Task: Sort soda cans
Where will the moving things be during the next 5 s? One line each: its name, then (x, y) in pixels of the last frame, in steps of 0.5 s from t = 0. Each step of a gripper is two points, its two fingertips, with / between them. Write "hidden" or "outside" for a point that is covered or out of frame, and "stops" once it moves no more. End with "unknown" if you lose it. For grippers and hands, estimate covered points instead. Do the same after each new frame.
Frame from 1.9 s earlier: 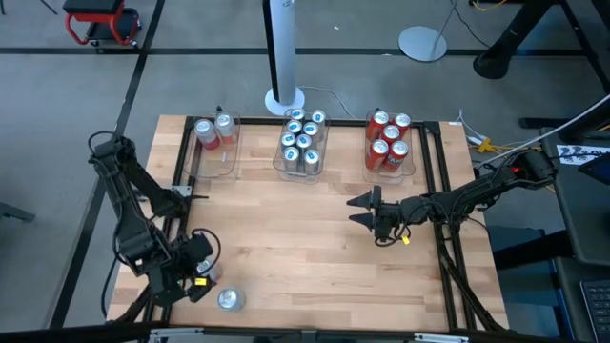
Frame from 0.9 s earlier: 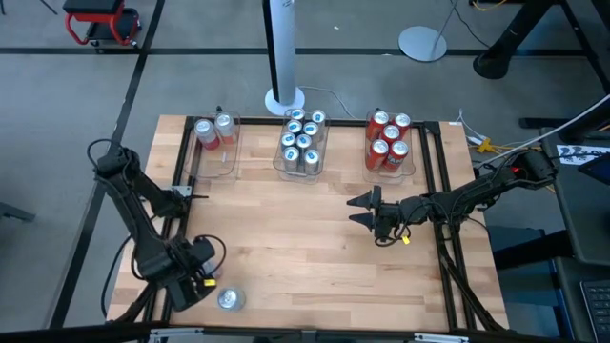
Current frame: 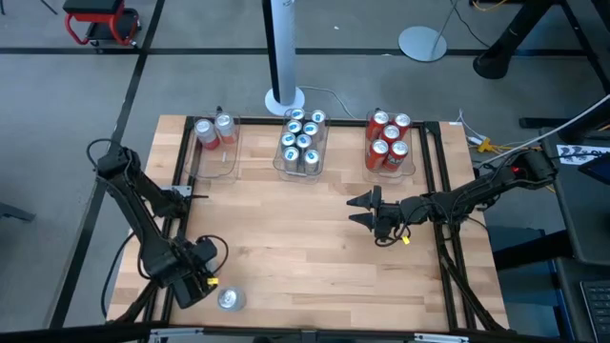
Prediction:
silver and pink can: (209, 268) (221, 215) (229, 184) hidden (223, 140) (224, 143) stops
robot's left gripper: (199, 260)/(209, 276) (210, 215)/(223, 229) (219, 165)/(234, 177) (217, 134)/(233, 144) (212, 134)/(227, 142) (216, 140)/(230, 147) (215, 137)/(233, 146) (216, 130)/(235, 142) (243, 167)/(255, 185) (254, 201)/(260, 226) (242, 249)/(248, 275)

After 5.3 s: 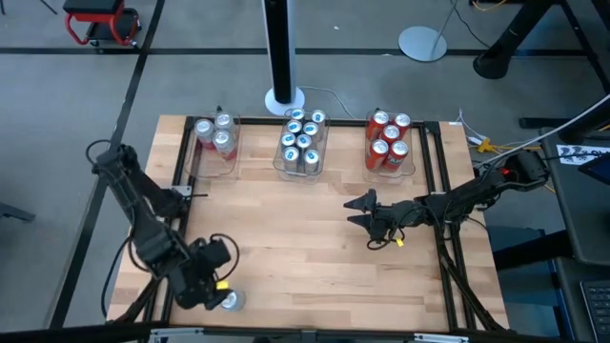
silver and light blue can: (232, 299) (232, 299) (232, 299) (232, 299) (230, 297) (234, 282) (238, 267) (240, 228) hidden hidden hidden
robot's left gripper: (224, 265)/(233, 289) (224, 279)/(234, 304) (224, 283)/(234, 309) (227, 283)/(236, 310) (224, 279)/(236, 303) (224, 278)/(237, 301) (226, 277)/(237, 293) (237, 224)/(250, 239) (224, 164)/(240, 174) (213, 141)/(230, 149) (217, 151)/(233, 158)

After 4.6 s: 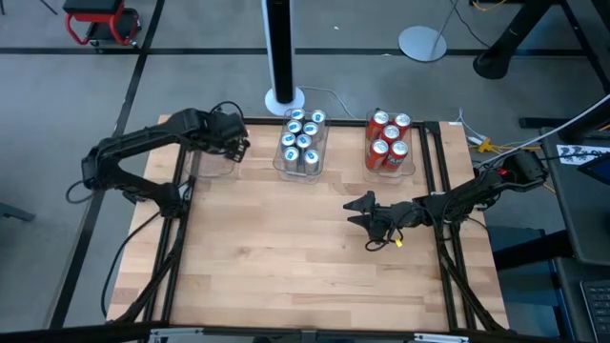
robot's left gripper: (213, 139)/(230, 147) (221, 153)/(237, 159) (220, 159)/(235, 165) (219, 159)/(237, 169) (220, 144)/(239, 155) (232, 148)/(244, 168) (248, 167)/(256, 187) (258, 197)/(258, 202) (246, 196)/(246, 197) (241, 195)/(241, 196) (240, 195)/(240, 195)
robot's right gripper: (348, 219)/(343, 208) (348, 219)/(343, 208) (348, 219)/(343, 208) (348, 219)/(343, 207) (348, 219)/(343, 207) (348, 217)/(343, 206) (348, 231)/(342, 218) (346, 229)/(342, 215) (355, 198)/(355, 197) (375, 195)/(375, 195) (382, 192)/(382, 192)

